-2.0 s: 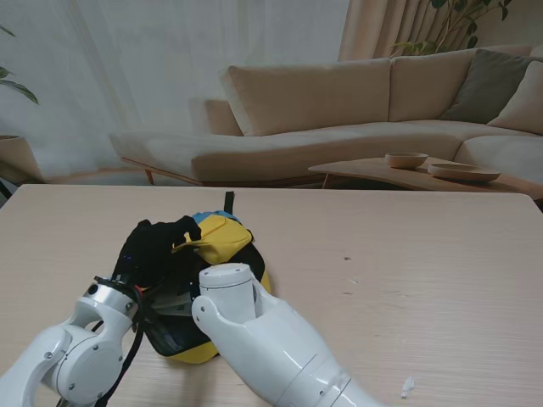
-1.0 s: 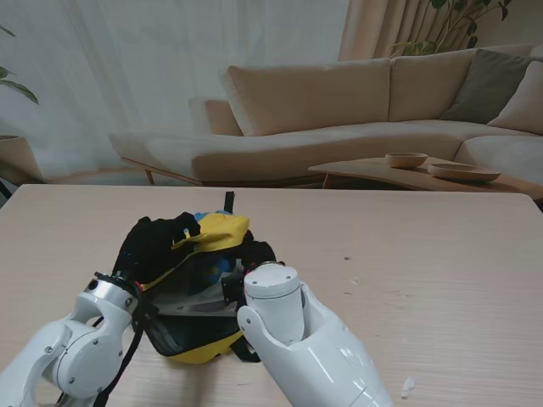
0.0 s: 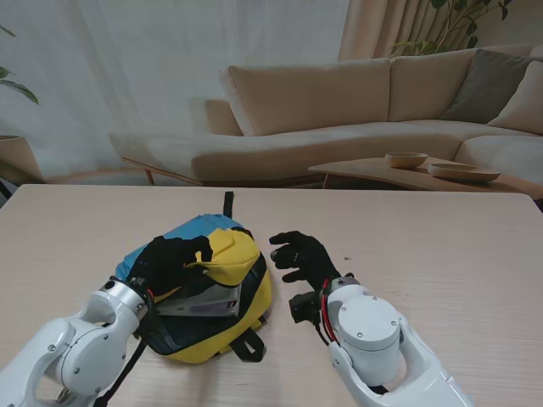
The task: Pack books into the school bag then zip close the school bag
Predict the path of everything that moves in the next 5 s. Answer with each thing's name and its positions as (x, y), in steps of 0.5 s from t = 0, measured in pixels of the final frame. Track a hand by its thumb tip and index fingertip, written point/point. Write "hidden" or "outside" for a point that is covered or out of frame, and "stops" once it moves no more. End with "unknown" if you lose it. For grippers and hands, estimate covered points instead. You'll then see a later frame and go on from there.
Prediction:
yellow and blue school bag: (195, 287) (194, 287) (194, 287) (194, 287) (194, 287) (195, 287) (205, 282) (212, 278) stops
left robot hand: (204, 270)/(207, 259) (209, 302)/(213, 288) (196, 307)/(200, 284) (174, 306)/(180, 278) (161, 310)/(167, 281) (165, 313)/(170, 287) (182, 300)/(188, 279) (187, 288)/(194, 269) (152, 298)/(160, 274) (136, 313)/(141, 291) (130, 317)/(134, 294)
right robot hand: (272, 256)/(270, 241) (282, 257)/(279, 239) (272, 270)/(266, 247) (246, 286)/(237, 261) (218, 302)/(210, 282) (216, 309)/(214, 296) (230, 308)/(231, 299) (237, 307)/(238, 299) (210, 319)/(202, 295) (196, 322)/(198, 301) (195, 322)/(199, 302)

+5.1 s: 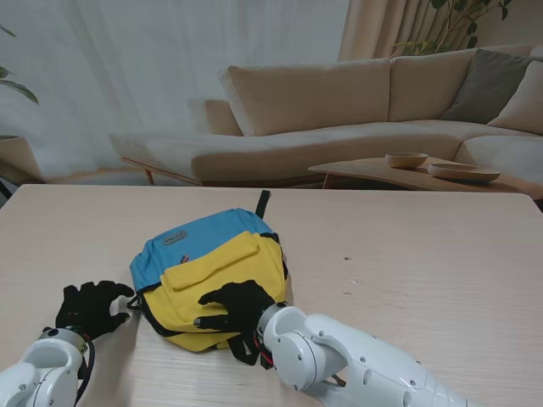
left robot hand: (129, 317)/(133, 294) (133, 312)/(135, 292) (134, 313)/(129, 304) (129, 314)/(126, 305) (130, 319)/(129, 305) (136, 324)/(133, 311) (145, 350)/(143, 333) (172, 361)/(170, 343) (192, 384)/(190, 366) (216, 393)/(214, 376) (212, 388)/(210, 371)
right robot hand: (195, 322)/(199, 302) (196, 322)/(200, 303) (196, 322)/(202, 302) (197, 321)/(203, 302) (194, 315)/(199, 295) (191, 312)/(198, 302) (189, 309)/(197, 301) (188, 308)/(197, 300) (186, 306)/(195, 299) stops

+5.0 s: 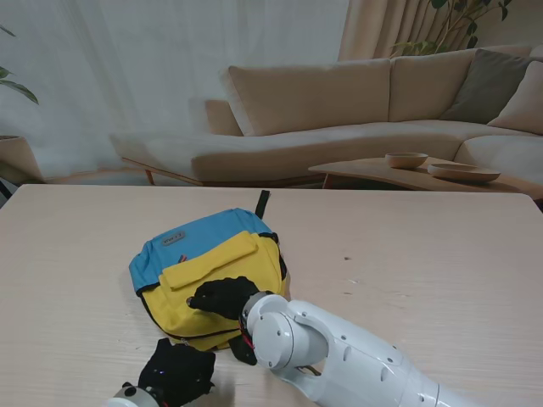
left robot hand: (212, 388)/(210, 371) (197, 363)/(191, 350) (188, 352)/(181, 343) (187, 349)/(181, 339) (187, 348)/(182, 338) (189, 347)/(185, 335) (188, 341)/(189, 320) (181, 320)/(186, 292) (177, 308)/(184, 279) (173, 306)/(186, 273) (169, 308)/(188, 273)
right robot hand: (187, 302)/(195, 298) (187, 299)/(187, 282) (226, 323)/(214, 303) (217, 343)/(201, 316) (203, 358)/(187, 334) (195, 366)/(187, 347) (189, 372)/(188, 356) (194, 378)/(192, 364) (203, 385)/(201, 370) (210, 393)/(208, 376) (227, 387)/(224, 371)

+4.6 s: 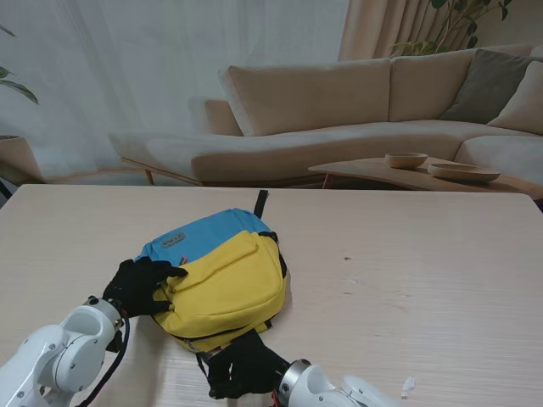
left robot hand: (173, 307)/(187, 274) (169, 308)/(188, 273) (166, 309)/(188, 272) (164, 310)/(187, 271) (162, 310)/(186, 272) (163, 309)/(187, 271) (172, 304)/(192, 266) (204, 283)/(211, 243) (209, 301)/(219, 256) (194, 315)/(212, 268) (197, 305)/(215, 263)
right robot hand: (211, 394)/(209, 377) (230, 386)/(227, 369) (252, 370)/(244, 352) (277, 338)/(279, 327) (298, 293)/(304, 291) (305, 269)/(312, 271) (308, 266)/(315, 270) (310, 273)/(317, 274) (311, 269)/(319, 270) (306, 291)/(315, 287) (300, 331)/(306, 320)

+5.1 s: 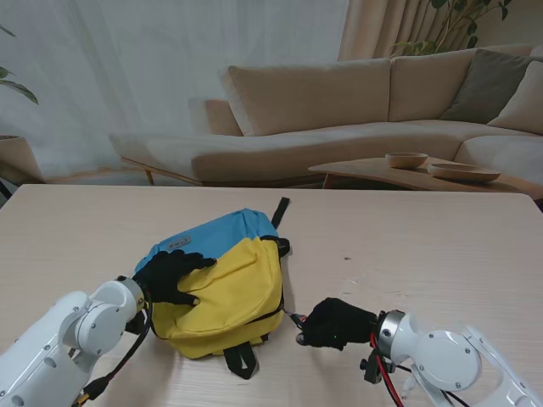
yellow and blue school bag: (214, 283) (219, 285) (224, 286) stops
left robot hand: (198, 302)/(216, 261) (199, 305)/(218, 264) (201, 308)/(221, 266) (197, 312)/(222, 269) (193, 314)/(222, 271) (203, 307)/(227, 267) (228, 304)/(248, 262) (227, 311)/(250, 267) (223, 315)/(249, 271) stops
right robot hand: (299, 339)/(304, 326) (304, 311)/(311, 303) (310, 283)/(318, 279) (307, 260)/(317, 260) (307, 248)/(318, 248) (306, 250)/(317, 250) (305, 249)/(316, 249) (302, 238)/(313, 238) (296, 225)/(308, 226) (291, 218)/(303, 220) (289, 216)/(298, 216)

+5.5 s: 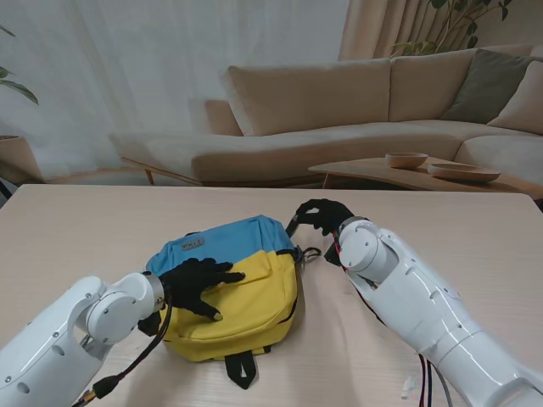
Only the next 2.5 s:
left robot hand: (221, 318)/(244, 276) (226, 283)/(237, 242) (236, 282)/(242, 240) (247, 280)/(248, 237) (247, 277)/(243, 234) (244, 275)/(240, 232)
right robot hand: (297, 219)/(297, 213) (309, 226)/(305, 208) (305, 252)/(302, 224) (300, 280)/(298, 241) (298, 284)/(296, 241) (299, 273)/(297, 231)

